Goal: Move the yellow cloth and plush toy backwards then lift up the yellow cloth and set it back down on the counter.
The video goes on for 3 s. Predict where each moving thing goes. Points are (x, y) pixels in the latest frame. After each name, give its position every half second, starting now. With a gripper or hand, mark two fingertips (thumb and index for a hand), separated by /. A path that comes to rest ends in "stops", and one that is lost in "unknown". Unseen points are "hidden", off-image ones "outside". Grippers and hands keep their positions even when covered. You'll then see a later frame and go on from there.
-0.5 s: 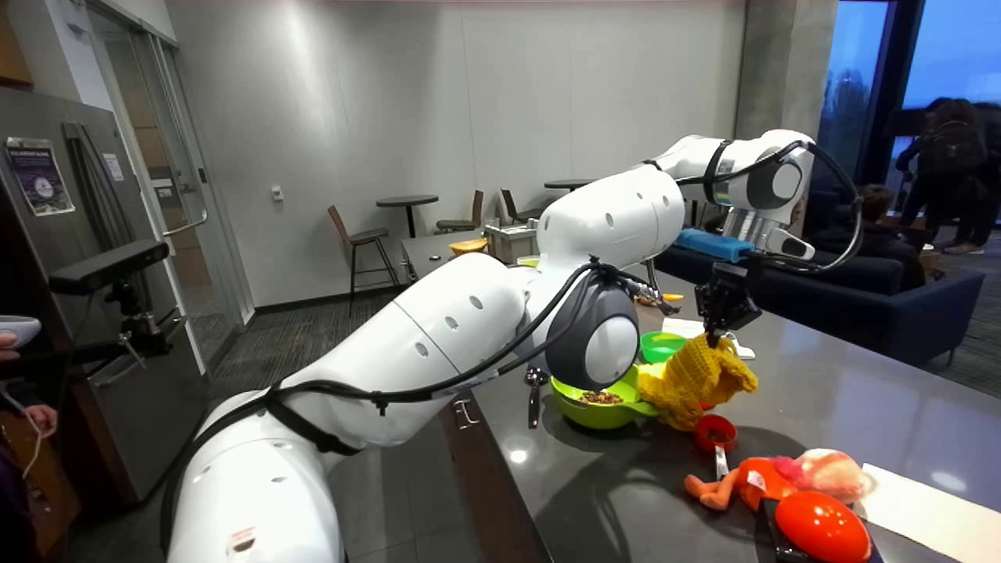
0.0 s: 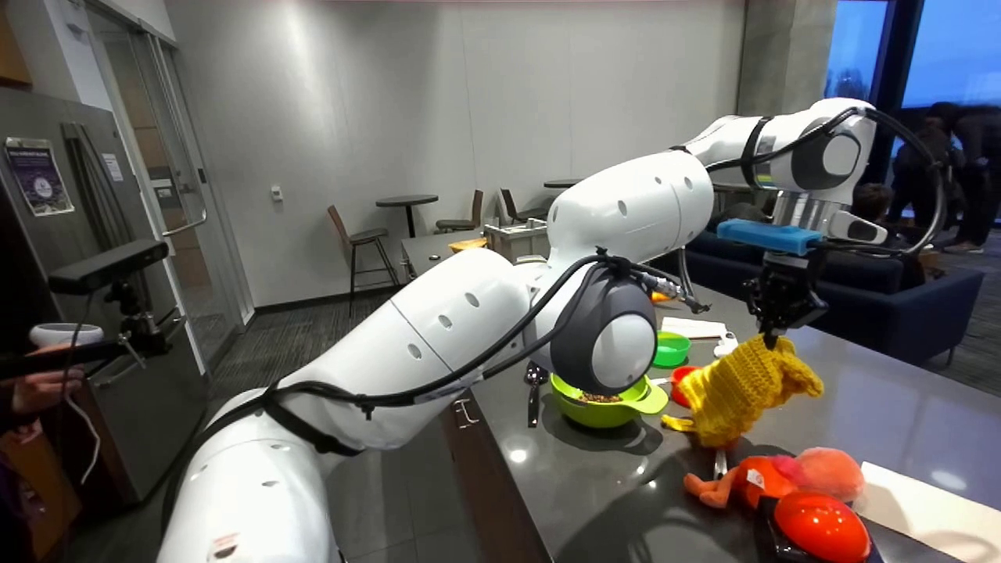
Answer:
yellow knitted cloth: (746, 391) (747, 403) (747, 416) (750, 427) (757, 433) stops
human hand holding controller: (72, 347)/(83, 375) (113, 354)/(119, 378) (154, 361)/(154, 380) (164, 363)/(160, 380) (84, 349)/(80, 368) (19, 338)/(16, 357) outside
gripper: (765, 348)/(762, 347) (784, 362)/(781, 361) (761, 373)/(759, 371) (754, 402)/(751, 401) (773, 411)/(744, 399) (764, 368)/(714, 349) (727, 316)/(692, 292)

